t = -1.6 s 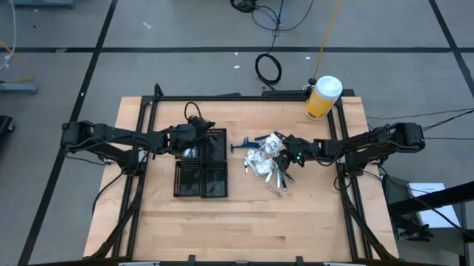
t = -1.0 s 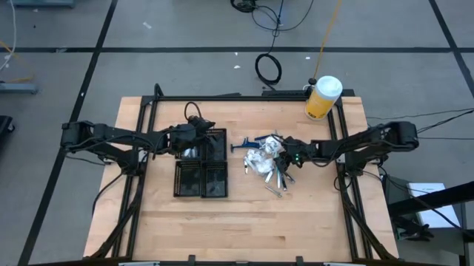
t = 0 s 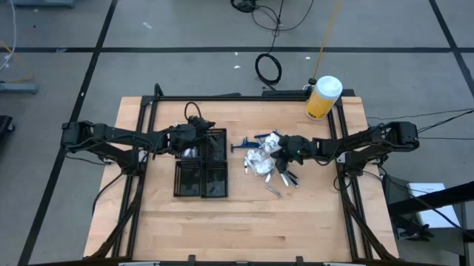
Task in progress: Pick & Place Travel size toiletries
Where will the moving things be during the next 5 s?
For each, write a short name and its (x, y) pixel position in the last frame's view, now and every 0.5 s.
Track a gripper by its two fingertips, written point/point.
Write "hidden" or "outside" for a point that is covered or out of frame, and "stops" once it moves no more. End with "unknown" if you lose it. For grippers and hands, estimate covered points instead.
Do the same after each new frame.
green and white toothbrush: (282, 173) (276, 163) (270, 152) (266, 146) (265, 147) (260, 148) (237, 143) (217, 139) (197, 135) stops
robot's left gripper: (217, 123)/(225, 133) (217, 123)/(226, 132) (239, 136)/(244, 145) (266, 150)/(268, 162) (272, 148)/(274, 161) (271, 155)/(271, 156) (242, 144)/(242, 144) (197, 141)/(198, 141) (193, 142)/(196, 145) (192, 133)/(201, 139) (203, 123)/(212, 131)
robot's right gripper: (270, 155)/(270, 155) (265, 145)/(265, 145) (265, 140)/(265, 140) (265, 140)/(265, 140) (265, 142)/(265, 142) (264, 145)/(264, 143) (266, 147)/(267, 135) (267, 145)/(269, 135) (267, 145)/(269, 134) (268, 148)/(269, 138) (273, 149)/(276, 140)

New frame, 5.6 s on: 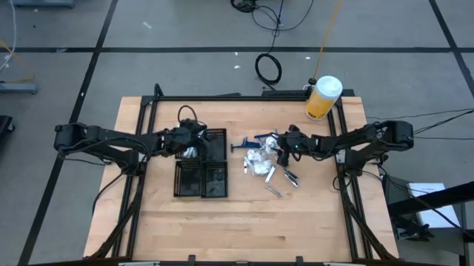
small clear bag of white toiletries: (273, 144) (273, 146) (268, 149) (263, 152) (265, 166) (271, 180) (272, 181) (272, 180) (271, 180) (267, 175) (246, 154)
robot's left gripper: (208, 127)/(217, 135) (209, 126)/(217, 135) (209, 126)/(218, 134) (222, 130)/(227, 140) (251, 150)/(250, 164) (264, 168)/(261, 181) (267, 172)/(262, 185) (273, 175)/(267, 188) (271, 177)/(269, 182) (267, 178)/(266, 179) (244, 154)/(244, 154)
robot's right gripper: (272, 148)/(275, 140) (274, 144)/(275, 143) (273, 137)/(273, 137) (266, 146)/(266, 146) (272, 172)/(272, 172) (274, 176)/(274, 176) (273, 174)/(273, 174) (273, 173)/(273, 173) (273, 173)/(273, 173) (273, 176)/(271, 172) (270, 167)/(268, 159)

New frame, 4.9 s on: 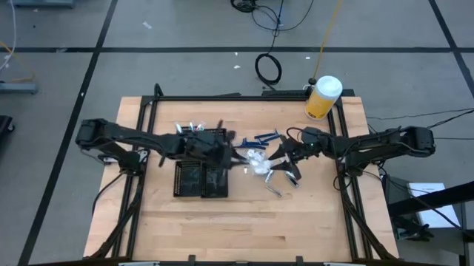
small clear bag of white toiletries: (253, 158) (220, 139) (218, 143) stops
robot's left gripper: (250, 162)/(250, 162) (221, 135)/(221, 135) (216, 141)/(216, 141) (212, 139)/(218, 144) (209, 125)/(217, 133) (214, 129)/(220, 137) (214, 129)/(220, 136) (214, 129)/(220, 136) (217, 134)/(222, 142) (239, 148)/(240, 160) (254, 156)/(254, 168)
robot's right gripper: (270, 168)/(268, 160) (270, 167)/(268, 159) (269, 165)/(268, 158) (269, 166)/(268, 158) (269, 163)/(268, 156) (270, 167)/(270, 158) (265, 170)/(265, 162) (265, 171)/(265, 169) (267, 166)/(267, 165) stops

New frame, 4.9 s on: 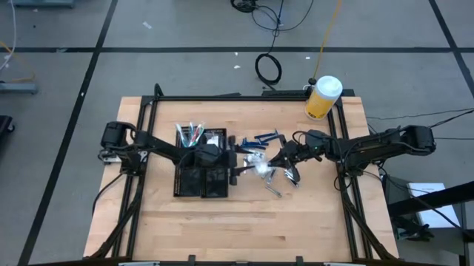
clear bag of white cotton items: (261, 166) (261, 165) (260, 163) (262, 166) (270, 173) (278, 180) (279, 184) (280, 184) (279, 184) (273, 179) (271, 179)
robot's left gripper: (254, 155)/(255, 167) (252, 156)/(252, 167) (254, 156)/(253, 168) (254, 157)/(254, 165) (253, 163)/(253, 163) (238, 154)/(238, 154) (241, 158)/(241, 158) (241, 152)/(242, 153) (241, 152)/(242, 153) (246, 161)/(246, 162) (261, 163)/(260, 168)
robot's right gripper: (267, 164)/(267, 164) (268, 164)/(268, 164) (266, 160)/(266, 160) (266, 160)/(266, 160) (267, 162)/(266, 161) (267, 165)/(265, 157) (281, 184)/(279, 175) (285, 184)/(284, 177) (284, 181)/(284, 180) (271, 172)/(271, 172) (272, 173)/(272, 173)

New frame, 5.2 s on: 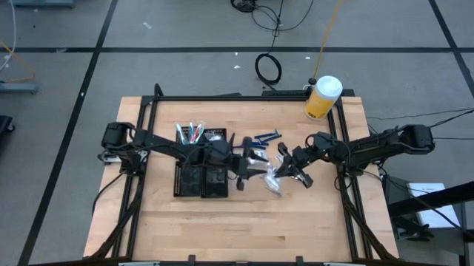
clear bag of white cotton items: (272, 180) (274, 183) (275, 183) (275, 184) (260, 171) (241, 155) (226, 142) (222, 144) (218, 146) stops
robot's left gripper: (269, 162)/(267, 171) (267, 183)/(259, 194) (278, 180)/(271, 192) (276, 183)/(272, 190) (272, 189)/(272, 189) (254, 176)/(254, 176) (220, 135)/(220, 135) (213, 140)/(214, 141) (209, 139)/(215, 144) (209, 126)/(215, 131) (209, 117)/(215, 124)
robot's right gripper: (274, 176)/(274, 176) (277, 180)/(277, 180) (277, 180)/(277, 180) (277, 181)/(277, 181) (278, 182)/(276, 180) (270, 169)/(266, 158) (269, 165)/(267, 155) (269, 165)/(267, 155) (269, 165)/(267, 155) (270, 166)/(268, 156) (265, 165)/(265, 154)

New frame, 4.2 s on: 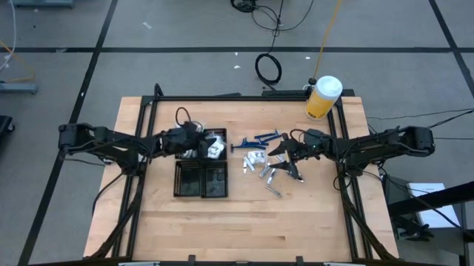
robot's left gripper: (211, 134)/(217, 139) (208, 120)/(214, 126) (210, 118)/(215, 124) (209, 120)/(215, 126) (209, 120)/(215, 126) (209, 122)/(215, 128) (217, 137)/(220, 146) (237, 157)/(236, 169) (240, 159)/(239, 170) (242, 154)/(242, 166) (241, 149)/(242, 161)
robot's right gripper: (269, 166)/(267, 156) (269, 163)/(269, 152) (261, 167)/(261, 156) (260, 163)/(260, 158) (261, 161)/(261, 161) (259, 159)/(259, 159) (260, 164)/(260, 164) (260, 163)/(260, 163) (261, 161)/(261, 161) stops

